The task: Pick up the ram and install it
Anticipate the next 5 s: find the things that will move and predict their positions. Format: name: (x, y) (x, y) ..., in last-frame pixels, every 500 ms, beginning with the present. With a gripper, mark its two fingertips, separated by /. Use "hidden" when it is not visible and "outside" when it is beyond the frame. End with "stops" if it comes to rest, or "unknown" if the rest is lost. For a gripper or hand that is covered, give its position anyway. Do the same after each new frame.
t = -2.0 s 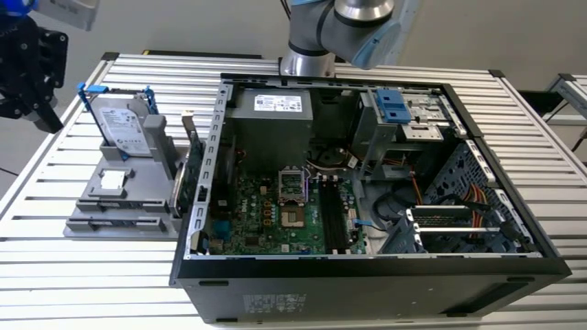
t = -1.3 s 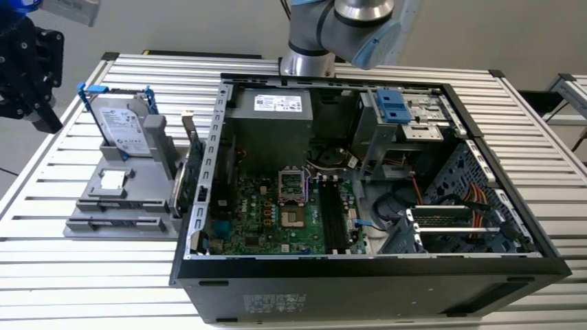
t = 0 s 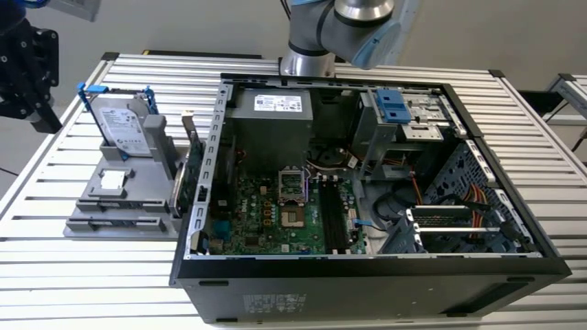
gripper: (50, 128)/(50, 128) (57, 129)/(57, 129) (59, 129)/(59, 129) (59, 129)/(59, 129) (59, 129)/(59, 129) (70, 96)/(32, 149) (71, 96)/(33, 149) (71, 97)/(33, 149) (72, 98)/(34, 150) stops

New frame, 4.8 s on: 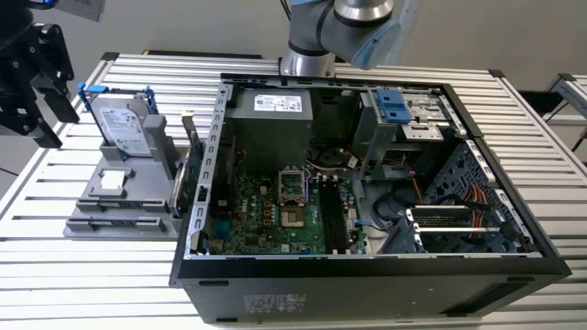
gripper: (73, 100)/(36, 152) (74, 102)/(37, 154) (76, 105)/(40, 157) (78, 107)/(42, 159) (79, 109)/(44, 161) (80, 111)/(46, 163) (81, 114)/(48, 166) (83, 116)/(50, 168) (84, 119)/(52, 170) (85, 121)/(53, 172) (86, 123)/(55, 174)

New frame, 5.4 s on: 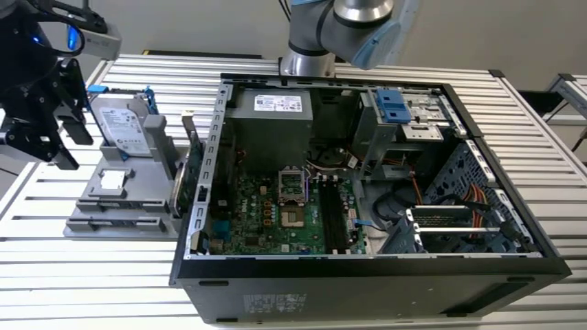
gripper: (87, 124)/(56, 176) (88, 126)/(58, 178) (89, 128)/(60, 180) (90, 130)/(62, 182) (91, 132)/(64, 184) (93, 134)/(66, 185) (94, 136)/(67, 187) (95, 138)/(69, 189) (96, 140)/(70, 190) stops

